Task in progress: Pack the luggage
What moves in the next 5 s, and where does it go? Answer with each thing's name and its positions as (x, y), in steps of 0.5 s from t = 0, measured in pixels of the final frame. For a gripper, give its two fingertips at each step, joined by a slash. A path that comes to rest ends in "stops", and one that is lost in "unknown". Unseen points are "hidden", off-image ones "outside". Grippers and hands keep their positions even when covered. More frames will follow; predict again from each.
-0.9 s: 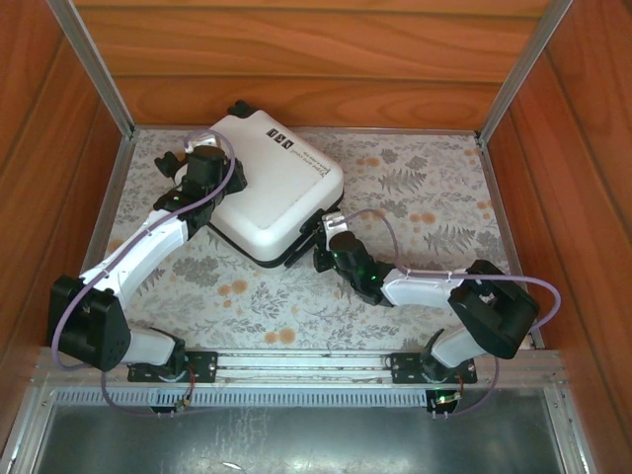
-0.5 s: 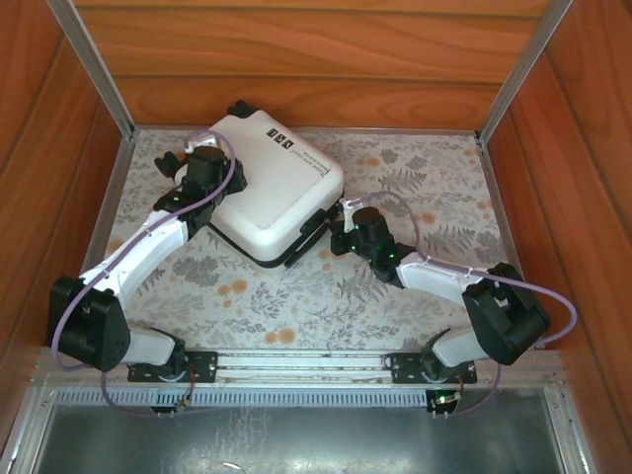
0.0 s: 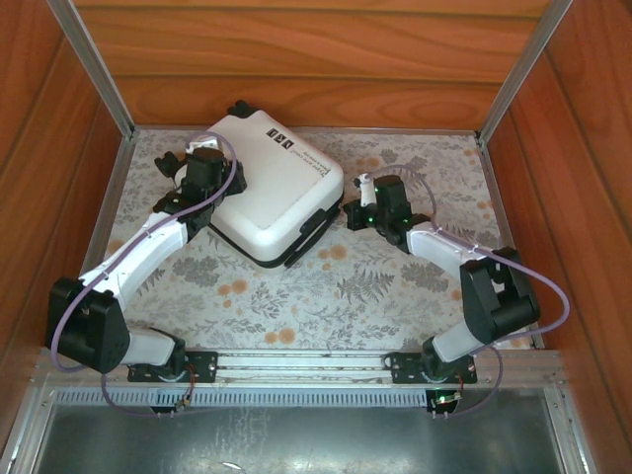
white hard-shell suitcase: (259, 188) (260, 186) (261, 181) (262, 180) (255, 183) (246, 188) (248, 192) (261, 192) (274, 193) (279, 194) (279, 194)
robot's left gripper: (220, 176)/(240, 171) (220, 175)/(241, 171) (222, 174)/(243, 170) (176, 214)/(210, 202) (156, 263)/(181, 242) (138, 236)/(161, 213) (158, 214)/(181, 197) (179, 198)/(205, 185) (150, 205)/(174, 188) (225, 288)/(243, 269) (248, 290)/(259, 266)
robot's right gripper: (347, 207)/(347, 207) (351, 194)/(351, 194) (350, 183)/(351, 182) (371, 141)/(378, 142) (326, 149)/(331, 150) (296, 193)/(299, 191) (305, 205)/(310, 202) (332, 205)/(341, 203) (362, 205)/(380, 204) (354, 221)/(373, 221) (356, 229)/(373, 229)

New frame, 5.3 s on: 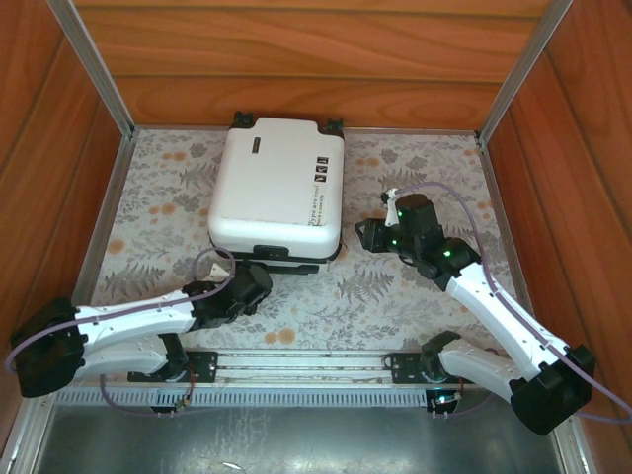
white hard-shell suitcase: (279, 194) (280, 191) (282, 187) (286, 180) (286, 179) (286, 179) (281, 180) (269, 181) (262, 183) (282, 177) (285, 176)
robot's left gripper: (255, 289)/(264, 264) (260, 286)/(269, 264) (270, 273)/(274, 260) (275, 256)/(275, 252) (275, 256)/(275, 252) (275, 256)/(275, 252) (266, 259)/(267, 255) (257, 263)/(258, 259) (245, 273)/(254, 256) (286, 254)/(315, 255) (202, 169)/(245, 177)
robot's right gripper: (356, 227)/(373, 227) (354, 231)/(370, 230) (347, 241)/(361, 239) (334, 261)/(348, 254) (328, 263)/(343, 258) (331, 251)/(332, 251) (342, 250)/(342, 250) (338, 240)/(338, 240) (361, 211)/(381, 210) (378, 209)/(400, 209) (379, 205)/(408, 202)

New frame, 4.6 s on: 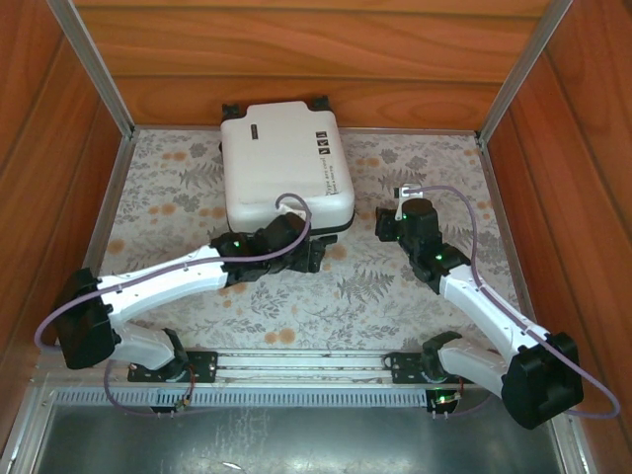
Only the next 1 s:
robot's left gripper: (293, 244)/(322, 250) (160, 168)/(206, 166) (139, 221)/(174, 209)
robot's right gripper: (378, 209)/(400, 209) (379, 203)/(415, 198) (403, 216)/(438, 217)

